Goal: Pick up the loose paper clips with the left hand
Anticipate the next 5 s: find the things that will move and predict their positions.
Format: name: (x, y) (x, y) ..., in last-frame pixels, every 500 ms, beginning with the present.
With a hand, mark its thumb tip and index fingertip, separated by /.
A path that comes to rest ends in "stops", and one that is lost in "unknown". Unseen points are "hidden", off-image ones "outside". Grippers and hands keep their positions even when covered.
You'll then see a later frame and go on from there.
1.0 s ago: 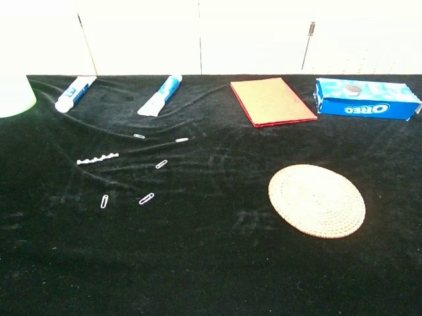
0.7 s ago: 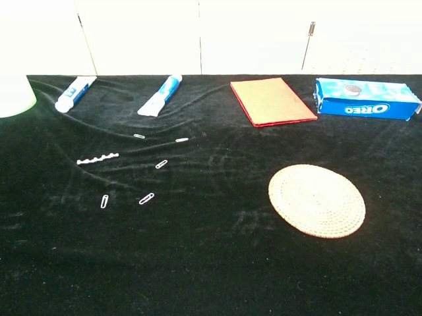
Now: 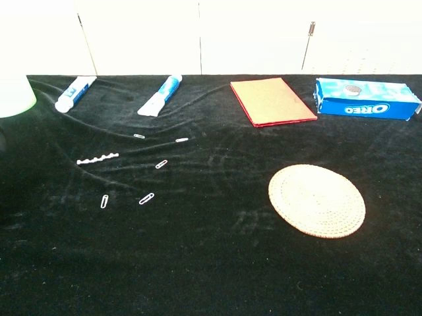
silver beaded magnetic stick: (98, 159) (98, 159) (98, 159) (98, 159) (98, 159) (97, 158) (94, 154) (93, 146) (106, 126) (119, 165) (119, 181)
left robot hand: outside (56, 176)/(61, 152) (84, 173)/(90, 152) (107, 158)/(109, 145) (115, 158)/(115, 152) (112, 157)/(111, 152) (108, 154)/(106, 147) (106, 146)/(104, 139) (116, 121)/(116, 115) (128, 159)/(127, 153) (129, 174)/(127, 169)

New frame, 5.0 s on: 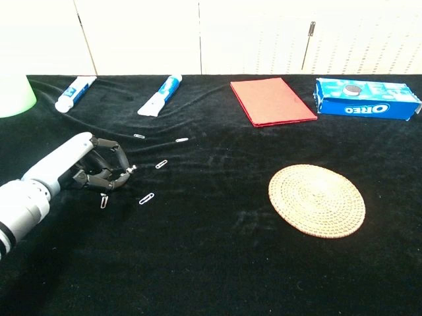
silver beaded magnetic stick: (119, 181) (117, 173) (147, 184) (156, 174) (159, 152) (173, 152) (136, 140) (86, 140) (100, 145) (104, 164) (105, 169)
silver paper clip: (104, 201) (103, 194) (130, 201) (138, 191) (144, 167) (157, 167) (118, 154) (69, 155) (83, 161) (87, 171) (88, 174)
silver paper clip: (146, 198) (146, 198) hidden hidden (149, 161) (162, 161) (123, 149) (73, 150) (88, 156) (92, 169) (92, 172)
silver paper clip: (162, 164) (162, 164) (162, 164) (162, 164) (162, 164) (163, 165) (127, 151) (77, 152) (91, 158) (96, 170) (96, 173)
left robot hand: (129, 174)/(127, 169) (127, 167)/(125, 161) (159, 179)/(157, 173) (167, 171)/(166, 164) (170, 147)/(168, 142) (183, 148)/(181, 143) (147, 137)/(144, 130) (96, 136)/(94, 129) (110, 141)/(108, 135) (107, 158)/(111, 105) (30, 97)/(35, 67)

